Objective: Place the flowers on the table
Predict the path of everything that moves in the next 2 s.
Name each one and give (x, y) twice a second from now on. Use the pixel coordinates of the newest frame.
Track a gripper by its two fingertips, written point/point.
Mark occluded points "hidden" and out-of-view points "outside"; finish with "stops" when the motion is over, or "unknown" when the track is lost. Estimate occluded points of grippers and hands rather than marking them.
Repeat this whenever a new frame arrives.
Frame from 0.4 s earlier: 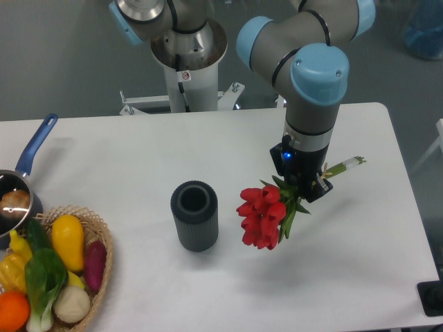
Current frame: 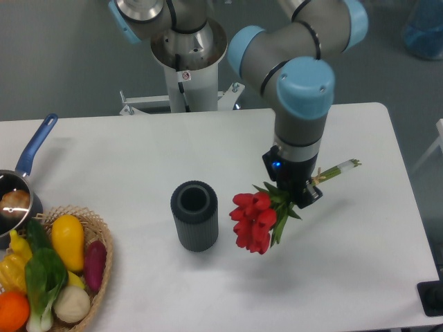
red tulip bouquet: (276, 210) (248, 221) (241, 229) (256, 238) (265, 246)
dark ribbed cylindrical vase: (195, 216) (192, 214) (186, 212) (191, 212) (191, 212)
gripper: (289, 199)/(289, 199) (259, 211)/(259, 211) (251, 225)/(242, 214) (277, 228)/(260, 211) (298, 230)/(269, 205)

